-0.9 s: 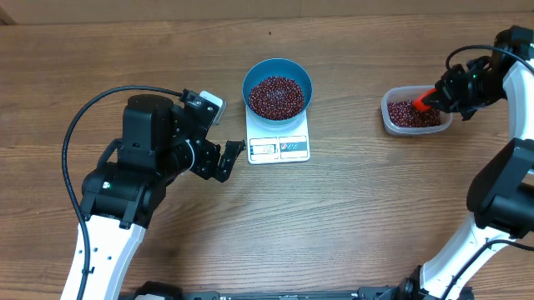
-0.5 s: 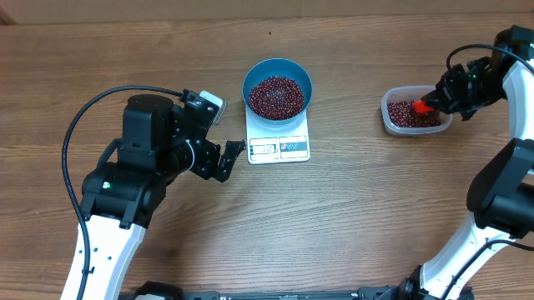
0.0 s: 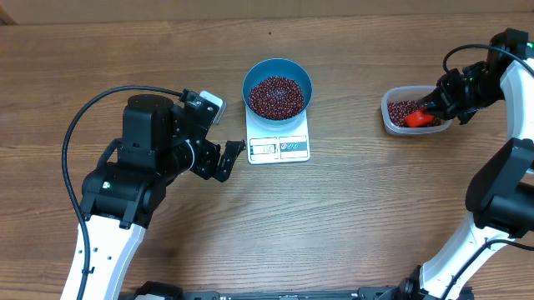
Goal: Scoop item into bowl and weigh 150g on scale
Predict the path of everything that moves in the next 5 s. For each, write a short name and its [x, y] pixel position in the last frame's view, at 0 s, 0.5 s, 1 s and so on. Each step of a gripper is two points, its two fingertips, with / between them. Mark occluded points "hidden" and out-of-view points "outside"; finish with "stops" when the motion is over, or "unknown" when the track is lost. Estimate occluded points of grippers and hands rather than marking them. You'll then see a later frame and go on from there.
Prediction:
robot's right gripper: [418, 105]/[422, 111] [416, 114]/[426, 127] [421, 119]/[450, 144] [438, 77]/[466, 105] [465, 40]/[499, 74] [462, 50]/[497, 83] [497, 55]/outside [418, 122]/[473, 116] [381, 159]/[429, 150] [378, 170]/[424, 163] [379, 170]/[426, 163]

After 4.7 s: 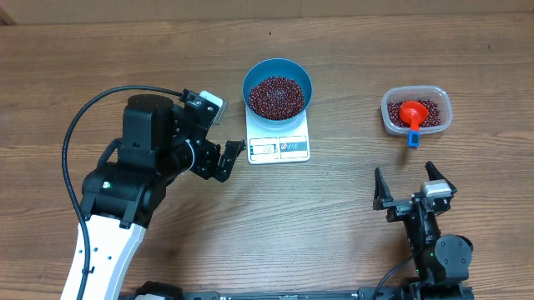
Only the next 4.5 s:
robot's left gripper: [201, 122]/[241, 145] [201, 122]/[241, 145] [201, 122]/[241, 145] [151, 134]/[204, 148] [129, 168]/[181, 171] [142, 175]/[188, 177] stops

